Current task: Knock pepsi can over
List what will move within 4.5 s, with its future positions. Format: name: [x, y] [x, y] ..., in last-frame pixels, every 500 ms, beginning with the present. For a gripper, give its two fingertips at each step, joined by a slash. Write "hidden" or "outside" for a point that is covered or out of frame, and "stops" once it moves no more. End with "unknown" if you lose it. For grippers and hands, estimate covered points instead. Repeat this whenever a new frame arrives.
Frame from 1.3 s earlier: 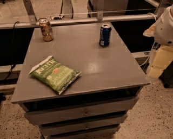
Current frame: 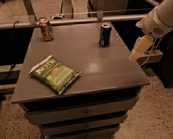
blue Pepsi can: [105, 35] [105, 35] [105, 35] [105, 35] [97, 37] [84, 38] [80, 33] [78, 27] [78, 26] [78, 25]
robot gripper: [131, 59]/[133, 51] [122, 55]/[124, 44] [112, 50]/[115, 37] [103, 47]/[107, 32] [98, 44]/[102, 28] [95, 40]/[98, 25] [97, 39]/[100, 23] [100, 38]/[103, 22] [104, 37]/[107, 22] [106, 37]/[109, 23]

